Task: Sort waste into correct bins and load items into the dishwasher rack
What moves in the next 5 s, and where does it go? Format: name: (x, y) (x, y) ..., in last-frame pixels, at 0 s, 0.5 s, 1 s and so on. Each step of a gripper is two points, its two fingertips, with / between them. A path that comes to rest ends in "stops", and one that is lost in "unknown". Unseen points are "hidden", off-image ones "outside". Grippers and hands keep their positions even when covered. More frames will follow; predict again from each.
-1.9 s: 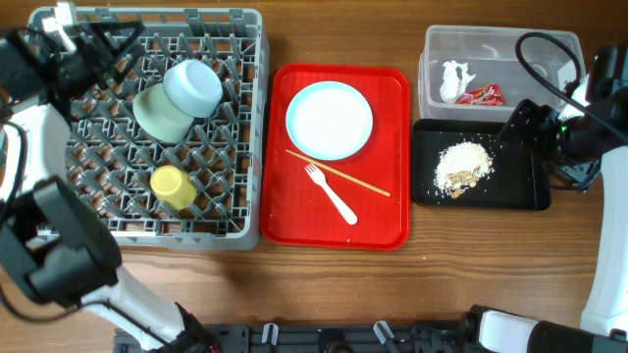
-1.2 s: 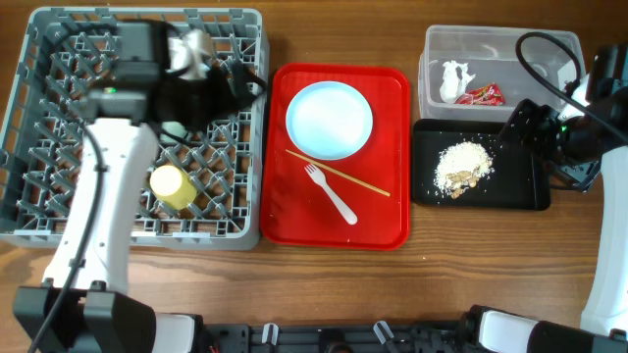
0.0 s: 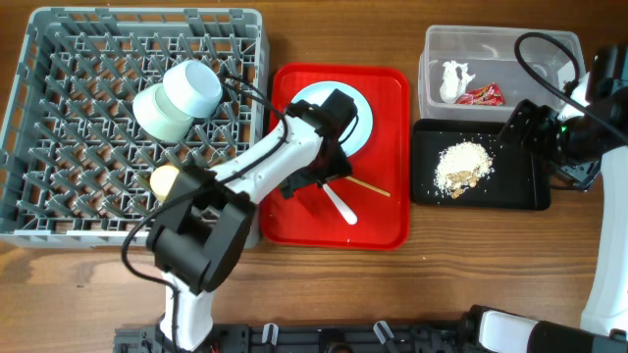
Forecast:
white plastic fork: (331, 194) (331, 194) (331, 194) (331, 194) (332, 194) (331, 199) (330, 204) (323, 184) (315, 165) (292, 154) (246, 145)
robot's left gripper: (292, 191)/(334, 176) (294, 191)/(334, 177) (303, 183)/(327, 173) (304, 180)/(321, 172) (306, 181)/(323, 174) (312, 180)/(323, 176) (313, 180)/(322, 177) (311, 166)/(320, 162) (302, 150)/(312, 147) (279, 133)/(288, 131) (214, 119)/(221, 118)

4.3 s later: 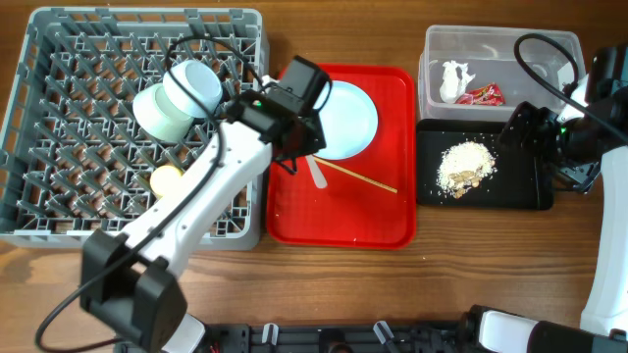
white plastic fork: (310, 157) (264, 149) (229, 147) (234, 164) hidden hidden hidden hidden hidden hidden hidden
robot's left gripper: (298, 143)/(308, 140) (232, 121)/(239, 119) (215, 133)/(223, 132) (226, 131)/(234, 130) (216, 117)/(263, 111) (285, 143)/(331, 127) (333, 144)/(376, 120) (333, 182)/(370, 155) (332, 187)/(361, 164) (331, 190)/(352, 173) (338, 188)/(347, 181)

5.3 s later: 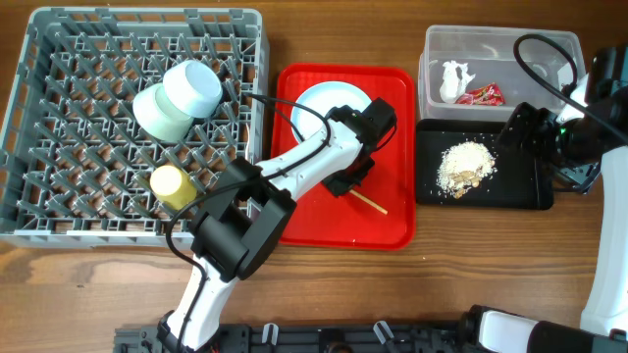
wooden chopstick: (339, 183) (338, 185) (328, 181) (291, 155) (253, 128) (240, 116) stops
light blue plate: (335, 120) (335, 120) (335, 120) (335, 120) (335, 120) (335, 120) (335, 120) (335, 120) (333, 121) (326, 127) (319, 129)
robot's left gripper: (340, 189)/(346, 184) (341, 189)/(343, 187) (336, 191)/(336, 191) (319, 165)/(319, 165) (256, 123)/(256, 123) (234, 104)/(234, 104) (216, 110)/(257, 109) (321, 98)/(365, 116) (351, 142)/(379, 161) (354, 156)/(360, 160) (349, 152)/(349, 152)

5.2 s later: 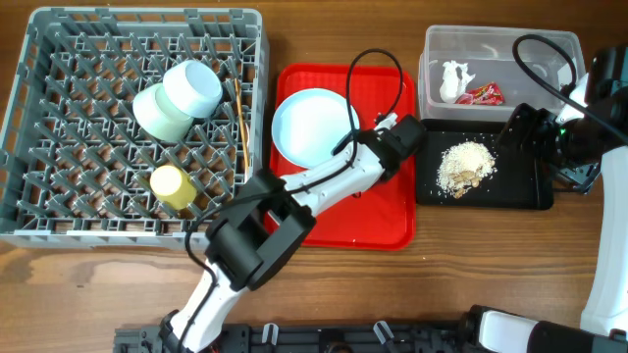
wooden chopstick: (241, 114) (241, 114) (241, 114) (242, 115) (242, 123) stops
light blue plate: (316, 128) (289, 76) (268, 85) (242, 95) (214, 100) (208, 100) stops
robot's left gripper: (349, 151)/(349, 151) (330, 91)/(330, 91) (277, 65)/(277, 65) (246, 69)/(275, 56) (208, 78)/(248, 59) (217, 104)/(268, 94) (201, 145)/(254, 135) (171, 131)/(223, 113) (153, 110)/(190, 86) (165, 107)/(200, 86) (163, 108)/(199, 87)
robot's right gripper: (498, 141)/(548, 171) (497, 141)/(548, 171) (497, 141)/(548, 171) (497, 143)/(548, 173) (480, 105)/(525, 130) (402, 88)/(449, 94) (422, 124)/(474, 132) (431, 135)/(485, 144) stops

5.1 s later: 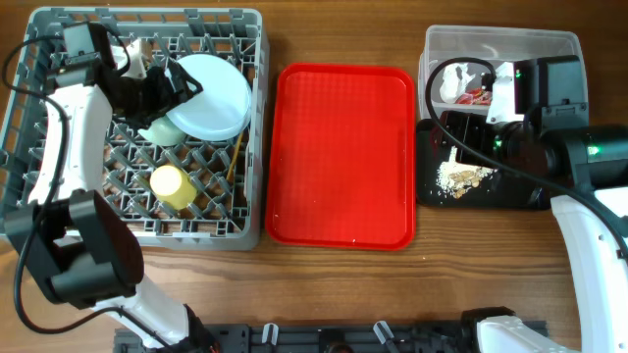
light blue plate: (208, 97) (211, 96) (232, 94) (247, 93) stops
robot's left gripper: (166, 110)/(202, 89) (175, 100)/(210, 83) (229, 98)/(265, 90) (253, 87)/(292, 84) (204, 91)/(255, 85) (181, 169)/(236, 156) (151, 223)/(207, 216) (153, 247)/(208, 239) stops
robot's right gripper: (431, 136)/(485, 144) (431, 136)/(485, 144) (431, 136)/(485, 144) (431, 136)/(485, 144) (430, 86)/(484, 92) (434, 134)/(487, 142) (454, 186)/(510, 192) (454, 184)/(510, 191) (456, 176)/(514, 173) (455, 175)/(503, 175) (447, 180)/(499, 178)

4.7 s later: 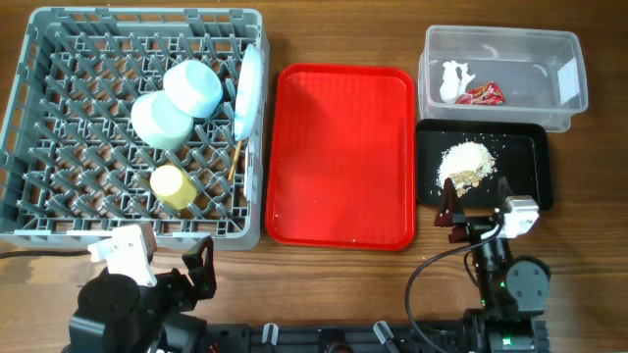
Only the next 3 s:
robot's left gripper: (153, 248)/(209, 239) (153, 248)/(209, 239) (147, 245)/(202, 233) (150, 207)/(194, 191) (154, 192)/(201, 182) stops

